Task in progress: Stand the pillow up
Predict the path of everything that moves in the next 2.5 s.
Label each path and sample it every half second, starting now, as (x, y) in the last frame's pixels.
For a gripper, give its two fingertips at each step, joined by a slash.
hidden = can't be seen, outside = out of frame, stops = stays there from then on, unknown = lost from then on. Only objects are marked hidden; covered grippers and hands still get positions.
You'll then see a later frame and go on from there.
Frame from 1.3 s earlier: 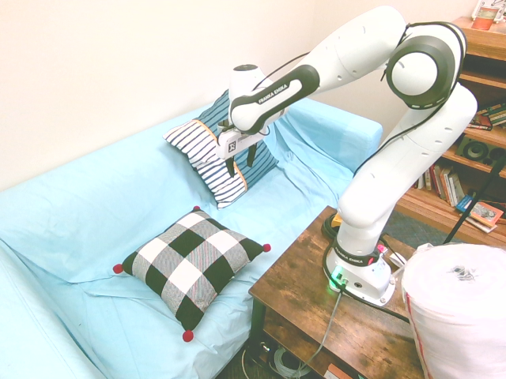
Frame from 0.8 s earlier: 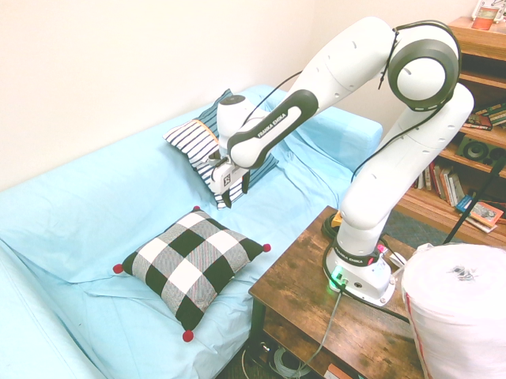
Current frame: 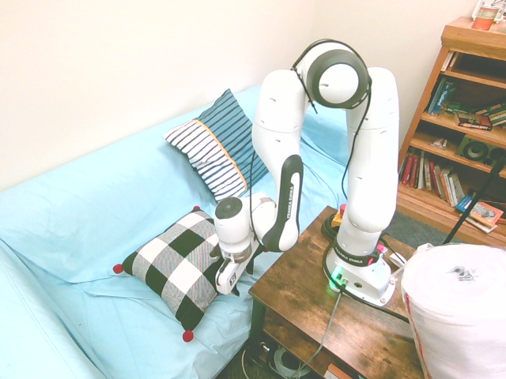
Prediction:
black and white checkered pillow: (191, 264) (191, 264) (183, 261) (168, 240) (143, 223) (130, 217)
robot gripper: (238, 296)/(251, 274) (232, 306)/(247, 286) (213, 296)/(229, 277) (176, 254)/(195, 237) (140, 212)/(161, 197) (127, 193)/(149, 181)

